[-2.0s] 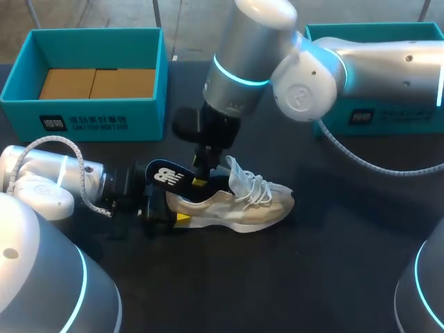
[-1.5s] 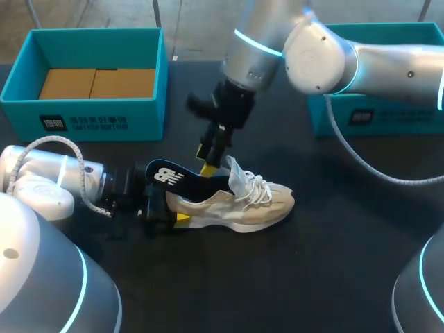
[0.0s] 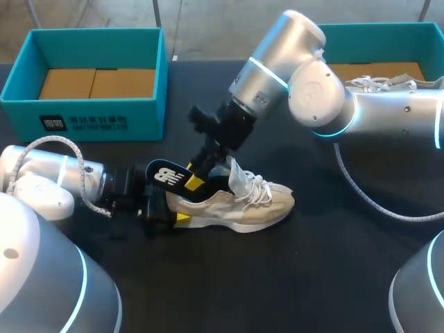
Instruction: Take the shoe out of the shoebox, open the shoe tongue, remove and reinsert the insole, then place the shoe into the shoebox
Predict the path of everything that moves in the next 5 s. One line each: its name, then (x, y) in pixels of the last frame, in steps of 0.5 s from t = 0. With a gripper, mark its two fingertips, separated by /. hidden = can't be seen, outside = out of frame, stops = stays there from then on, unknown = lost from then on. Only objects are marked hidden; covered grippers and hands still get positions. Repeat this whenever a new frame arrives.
black insole with white logo: (203, 187) (203, 188) (201, 184) (195, 161) (187, 135) (188, 124) (188, 125) (198, 103) (208, 81) (220, 65) (239, 71)
robot's right gripper: (189, 189)/(187, 180) (187, 191)/(185, 183) (184, 185)/(184, 184) (179, 153)/(179, 152) (171, 125)/(171, 124) (172, 112)/(173, 111) (173, 113)/(174, 113) (170, 92)/(170, 92) (182, 50)/(182, 50) (206, 39)/(206, 39) (232, 48)/(233, 48)

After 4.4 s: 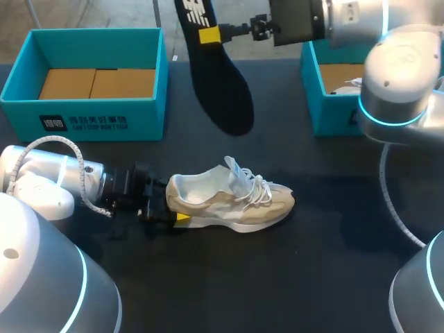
black insole with white logo: (216, 64) (235, 70) (253, 75) (268, 79) (279, 81) (291, 83) (292, 91) (285, 105) (281, 113) stops
robot's right gripper: (202, 37)/(202, 37) (227, 45)/(227, 45) (246, 50)/(246, 50) (247, 51)/(247, 51) (267, 49)/(267, 49) (277, 48)/(277, 48) (287, 57)/(287, 57) (276, 73)/(276, 73) (271, 82)/(272, 82) (275, 84)/(276, 84) (276, 82)/(276, 82)

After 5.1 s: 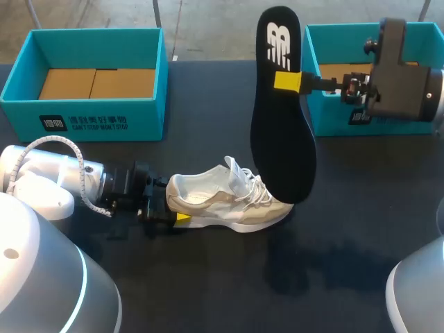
robot's left gripper: (190, 192)/(190, 217) (190, 192)/(190, 217) (190, 192)/(190, 217) (188, 190)/(189, 218) (177, 190)/(177, 217) (171, 187)/(167, 215) (171, 185)/(167, 214) (174, 182)/(170, 211) (178, 178)/(173, 207) stops

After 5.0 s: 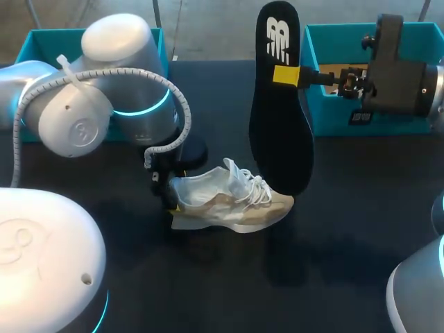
beige and white sneaker: (228, 201) (228, 201) (228, 201) (228, 201) (228, 201) (228, 201) (228, 201) (227, 200) (221, 196) (215, 202) (210, 199)
robot's left gripper: (180, 178)/(176, 209) (179, 174)/(175, 206) (177, 171)/(173, 204) (185, 160)/(181, 192) (204, 160)/(202, 187) (213, 171)/(212, 189) (219, 177)/(218, 191) (217, 186)/(217, 187) (209, 178)/(208, 180) (215, 182)/(214, 183) (216, 181)/(214, 181)

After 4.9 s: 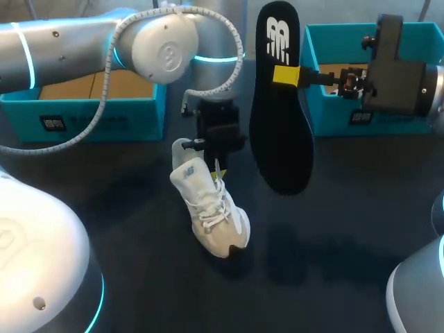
beige and white sneaker: (210, 200) (210, 198) (217, 202) (222, 207) (221, 214) stops
black insole with white logo: (281, 105) (281, 105) (281, 105) (281, 105) (281, 105) (281, 105) (281, 105) (281, 105) (284, 99) (292, 82) (290, 63)
robot's left gripper: (215, 181)/(214, 181) (220, 180)/(218, 180) (231, 184)/(230, 184) (233, 195)/(231, 194) (235, 203)/(230, 202) (254, 186)/(224, 181) (255, 150)/(219, 152) (245, 133)/(206, 139) (236, 128)/(200, 142) (229, 105)/(195, 127) (215, 74)/(186, 103)
robot's right gripper: (275, 74)/(275, 74) (275, 74)/(275, 74) (275, 74)/(275, 74) (275, 74)/(275, 74) (275, 74)/(275, 74) (275, 74)/(275, 74) (275, 74)/(275, 74) (275, 74)/(275, 74) (278, 71)/(278, 71) (293, 46)/(293, 47) (292, 25)/(292, 26)

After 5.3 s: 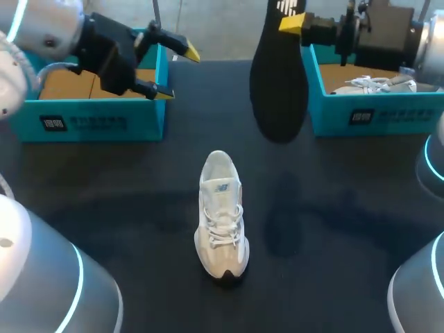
black insole with white logo: (281, 60) (262, 65) (234, 74) (208, 81) (190, 85) (190, 86) (192, 85) (190, 85) (186, 87) stops
robot's left gripper: (198, 61)/(175, 93) (179, 50)/(169, 86) (171, 58)/(174, 95) (181, 67)/(186, 101) (190, 77)/(191, 93) (187, 73)/(189, 100) (185, 87)/(185, 90) (186, 89)/(186, 92) (181, 88)/(181, 91) stops
robot's right gripper: (281, 26)/(281, 27) (263, 31)/(263, 32) (235, 38)/(235, 39) (209, 47)/(209, 48) (191, 50)/(192, 51) (192, 54)/(192, 55) (192, 53)/(192, 54) (195, 55)/(199, 68) (214, 49)/(223, 83) (246, 51)/(249, 81) (256, 54)/(257, 83)

